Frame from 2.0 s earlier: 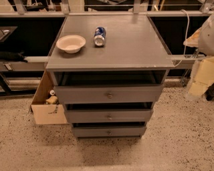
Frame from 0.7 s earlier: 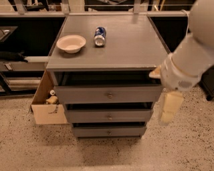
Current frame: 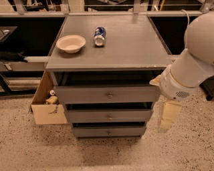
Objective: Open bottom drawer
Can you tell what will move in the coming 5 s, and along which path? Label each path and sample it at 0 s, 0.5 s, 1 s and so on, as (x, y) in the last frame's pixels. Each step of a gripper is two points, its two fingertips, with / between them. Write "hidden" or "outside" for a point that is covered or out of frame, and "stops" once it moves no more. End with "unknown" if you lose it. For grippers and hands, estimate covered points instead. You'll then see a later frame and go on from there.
robot gripper with yellow fingers: (150, 83)/(162, 132) (142, 96)/(152, 141) (135, 111)/(144, 151) (130, 122)/(139, 158) (129, 128)/(137, 161) (130, 128)/(138, 159) (131, 130)/(138, 159) (130, 129)/(137, 157) (130, 127)/(134, 153) (130, 125)/(133, 150) (130, 125)/(133, 150)

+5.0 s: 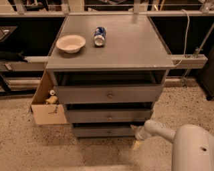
gray wooden drawer with round knob: (109, 124) (109, 124) (109, 124) (109, 125) (109, 126) (109, 128) stops
robot gripper with yellow fingers: (130, 125)/(133, 150) (129, 124)/(131, 149) (125, 123)/(128, 147) (123, 125)/(125, 142) (122, 127)/(124, 137) (122, 129)/(124, 138) (122, 132)/(124, 140) (122, 129)/(125, 143) (122, 126)/(127, 146) (122, 125)/(128, 150) (121, 128)/(128, 153)

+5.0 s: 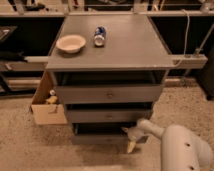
gray wooden drawer with round knob: (109, 129) (109, 130) (110, 133) (110, 137) (110, 138) (110, 139) (109, 141) (110, 142) stops
robot gripper with yellow fingers: (121, 128)/(128, 153) (122, 133)/(126, 152) (122, 138)/(124, 150) (122, 142)/(124, 151) (123, 144)/(124, 152) (123, 145)/(125, 154) (122, 147)/(124, 156) (122, 150)/(124, 158) (122, 150)/(124, 158) (122, 150)/(125, 161) (120, 149)/(127, 169)

